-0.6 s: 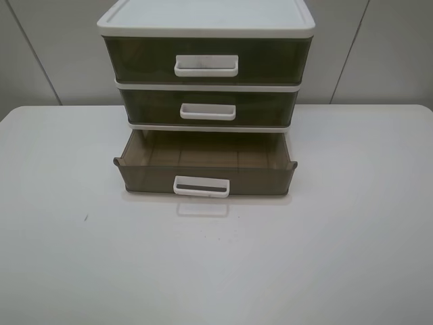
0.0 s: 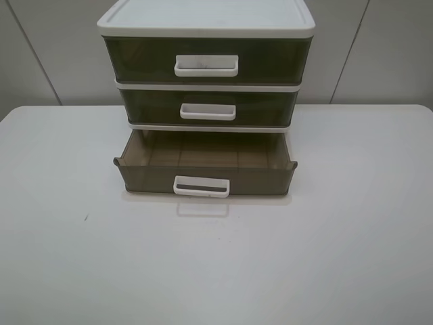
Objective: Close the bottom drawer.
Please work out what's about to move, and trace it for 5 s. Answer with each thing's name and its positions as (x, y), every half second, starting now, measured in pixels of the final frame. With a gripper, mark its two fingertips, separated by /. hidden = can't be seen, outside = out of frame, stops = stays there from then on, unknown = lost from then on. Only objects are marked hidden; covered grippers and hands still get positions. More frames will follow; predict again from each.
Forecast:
translucent drawer with white handle: (206, 163) (206, 163) (206, 163) (206, 163) (206, 163) (206, 163) (206, 163) (206, 163) (206, 161) (209, 156) (208, 152)
black robot gripper: outside outside outside (352, 118)/(369, 106) (277, 156)/(294, 140) (185, 202)/(202, 182) (182, 201)/(202, 180) (176, 198)/(197, 178) (173, 191)/(197, 174) (183, 173)/(209, 160) (182, 166)/(209, 152)

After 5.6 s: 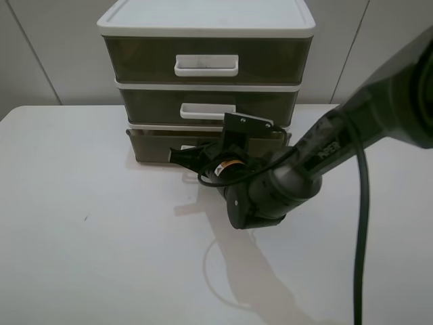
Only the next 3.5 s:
black robot gripper: (170, 156)/(200, 146) (173, 153)/(202, 143) (206, 155)/(228, 142) (242, 160)/(254, 144) outside outside outside outside

